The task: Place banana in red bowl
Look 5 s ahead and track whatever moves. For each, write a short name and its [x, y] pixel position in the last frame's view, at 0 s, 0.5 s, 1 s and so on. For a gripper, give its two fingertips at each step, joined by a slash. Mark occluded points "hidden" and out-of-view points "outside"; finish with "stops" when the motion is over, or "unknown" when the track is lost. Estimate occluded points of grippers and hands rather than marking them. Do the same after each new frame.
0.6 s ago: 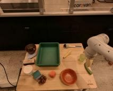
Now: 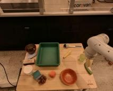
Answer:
robot's right gripper: [87, 66]/[84, 53] [87, 66]/[84, 53] [87, 66]/[84, 53] [81, 64]/[78, 52] [78, 63]/[74, 51] [75, 60]/[71, 50] [74, 59]/[70, 49] [72, 58]/[69, 48] [71, 57]/[68, 47] [70, 57]/[67, 47] [70, 58]/[67, 48]

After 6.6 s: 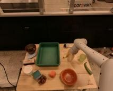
robot's right gripper: [69, 60]/[68, 50] [70, 60]/[69, 51] [70, 60]/[69, 51] [70, 60]/[69, 51] [70, 59]/[69, 50] [69, 58]/[68, 49] [69, 57]/[67, 51] [68, 56]/[67, 54] [68, 55]/[68, 55] [70, 55]/[70, 55] [71, 54]/[71, 54]

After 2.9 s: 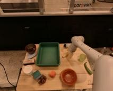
yellow banana: [67, 54] [67, 54] [68, 54] [68, 54] [69, 54] [69, 54] [70, 54] [70, 54] [71, 54] stops
robot's right gripper: [69, 58]/[67, 50] [68, 56]/[67, 54] [68, 55]/[67, 55] [70, 55]/[70, 55] [71, 54]/[71, 54] [72, 54]/[72, 53] [73, 54]/[72, 52] [73, 53]/[72, 51] [74, 53]/[73, 51] [74, 53]/[73, 51] [74, 54]/[73, 52]

